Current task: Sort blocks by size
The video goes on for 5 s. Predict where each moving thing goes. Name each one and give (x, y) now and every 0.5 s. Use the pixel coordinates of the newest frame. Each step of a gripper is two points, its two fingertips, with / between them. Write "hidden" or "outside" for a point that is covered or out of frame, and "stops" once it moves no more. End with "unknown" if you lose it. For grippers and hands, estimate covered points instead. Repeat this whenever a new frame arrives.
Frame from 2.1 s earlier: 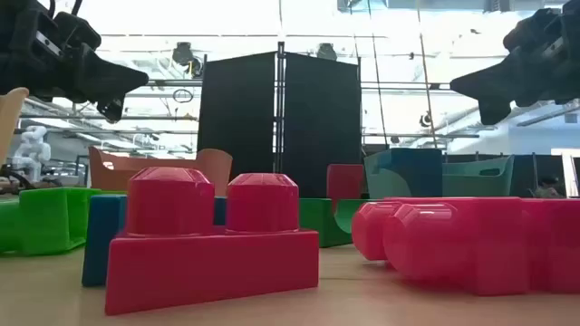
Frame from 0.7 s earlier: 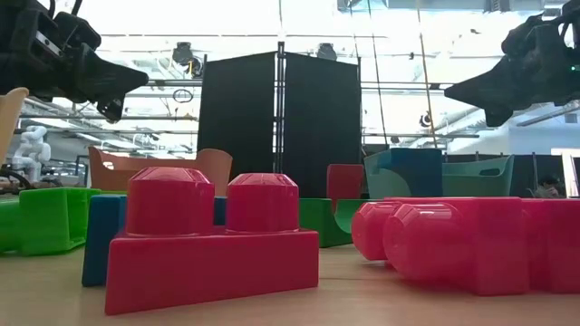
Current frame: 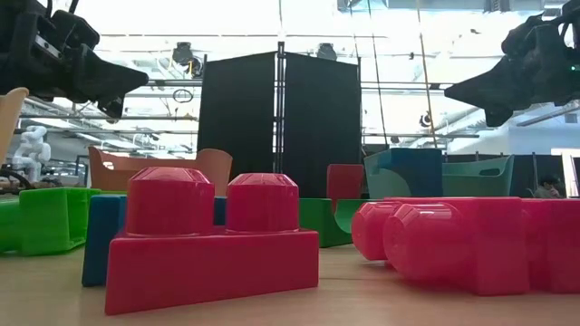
robot's left gripper: (146, 80)/(146, 80) (146, 73)/(146, 73) (144, 30)/(144, 30) (141, 13)/(141, 13) (160, 36)/(160, 36) (201, 45)/(201, 45) (237, 66)/(237, 66) (245, 94)/(245, 91) (251, 105)/(252, 102) (271, 75)/(271, 71) (273, 62)/(272, 57)
robot's right gripper: (446, 92)/(446, 92) (446, 89)/(446, 89) (446, 57)/(446, 57) (413, 45)/(413, 47) (384, 78)/(383, 81) (389, 119)/(385, 126) (392, 157)/(388, 161) (393, 184)/(389, 186) (391, 177)/(387, 182) (475, 211)/(458, 211) (497, 179)/(474, 182)

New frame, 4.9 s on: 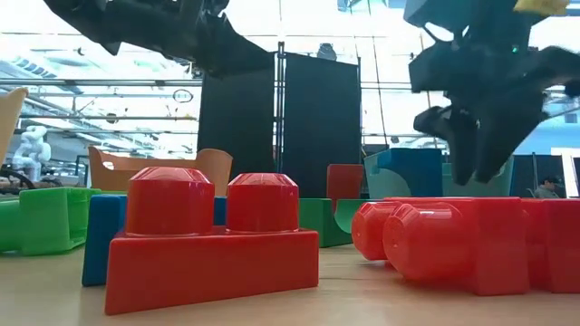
small green curved block: hidden hidden hidden hidden hidden hidden hidden (424, 125) (418, 134) (418, 146) hidden
robot's left gripper: (274, 62)/(274, 57) (271, 59)/(270, 54) (271, 59)/(270, 52) (271, 59)/(270, 52) (271, 59)/(271, 53) (272, 59)/(271, 53) (269, 66)/(268, 60) (268, 70)/(267, 65) (275, 92)/(274, 88) (277, 101)/(276, 97) (275, 105)/(275, 103)
robot's right gripper: (483, 181)/(465, 184) (530, 184)/(479, 185) (537, 204)/(482, 202) (548, 228)/(486, 220) (537, 227)/(501, 223) (535, 218)/(505, 214) (481, 156)/(465, 156) (442, 127)/(438, 128) (420, 132)/(424, 131) (425, 161)/(431, 160) (430, 194)/(437, 193)

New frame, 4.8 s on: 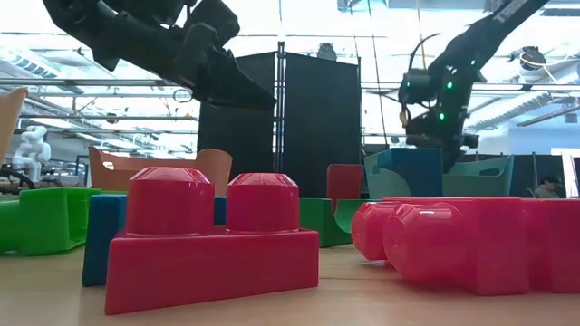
robot's right gripper: (431, 185)/(438, 183) (421, 198)/(429, 197) (418, 180)/(428, 179) (427, 129)/(434, 133) (425, 109)/(428, 120) (416, 119)/(416, 130) (397, 162)/(398, 170) (389, 198)/(393, 200) (390, 221)/(395, 218) (392, 209)/(395, 209) (383, 135)/(386, 139)

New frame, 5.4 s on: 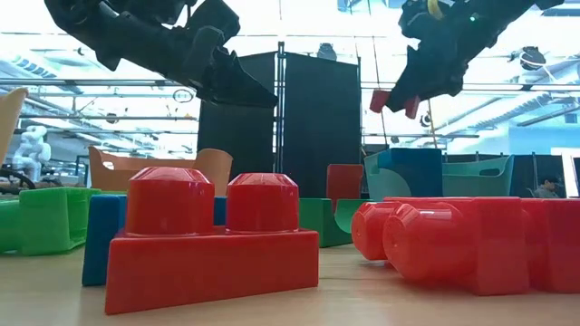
small red block: (394, 103) (400, 106) (416, 129) (437, 152) hidden hidden hidden hidden hidden hidden hidden
robot's left gripper: (277, 102)/(278, 100) (277, 103)/(278, 100) (276, 104)/(277, 102) (275, 107)/(276, 105) (275, 107)/(276, 106) (275, 106)/(276, 105) (275, 107)/(276, 105) (272, 109)/(274, 109) (261, 125)/(266, 124) (242, 164)/(247, 163) (239, 189)/(244, 189)
robot's right gripper: (386, 104)/(390, 108) (391, 109)/(398, 109) (407, 133)/(414, 132) (428, 163)/(435, 162) (428, 194)/(435, 193) (421, 200)/(429, 199) (415, 191)/(429, 190) (390, 132)/(399, 137) (350, 122)/(352, 127) (314, 137)/(313, 140) (302, 155)/(298, 157)

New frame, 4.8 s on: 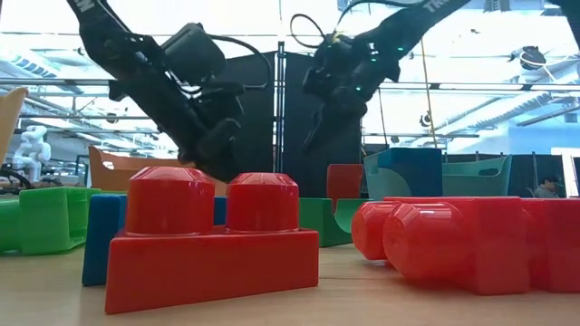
robot's left gripper: (242, 186)/(246, 186) (232, 196)/(237, 195) (248, 208)/(253, 207) (286, 211)/(291, 210) (294, 197)/(299, 196) (287, 190)/(292, 189) (272, 192)/(290, 193) (275, 202)/(290, 204) (274, 207)/(285, 207) (276, 206)/(283, 207) (280, 207)/(287, 207)
robot's right gripper: (305, 151)/(301, 154) (309, 157)/(303, 159) (329, 164)/(322, 167) (339, 166)/(331, 170) (356, 170)/(348, 175) (347, 166)/(339, 172) (347, 166)/(339, 172) (345, 166)/(337, 171) (345, 166)/(337, 171) (338, 177)/(331, 183) (326, 183)/(322, 188)

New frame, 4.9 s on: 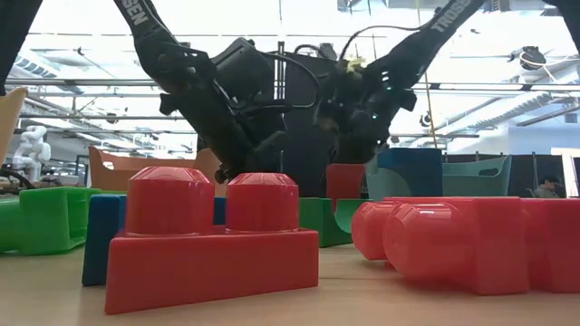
small red curved block: hidden (304, 194) (313, 170) (321, 151) (322, 150) (330, 141) (339, 133) (348, 126) (376, 134) hidden hidden
robot's left gripper: (280, 208)/(287, 207) (286, 189)/(293, 187) (301, 151)/(305, 149) (302, 150)/(307, 147) (305, 147)/(308, 145) (311, 137)/(315, 134) (311, 138)/(316, 134) (274, 138)/(284, 134) (255, 143)/(265, 141) (252, 146)/(262, 143) (252, 144)/(260, 144)
robot's right gripper: (322, 186)/(318, 190) (338, 146)/(332, 152) (337, 125)/(328, 133) (329, 130)/(324, 135) (335, 134)/(329, 139) (337, 136)/(330, 140) (337, 138)/(332, 141) (358, 125)/(357, 125) (388, 125)/(391, 125) (408, 156)/(412, 156) (412, 189)/(417, 188)

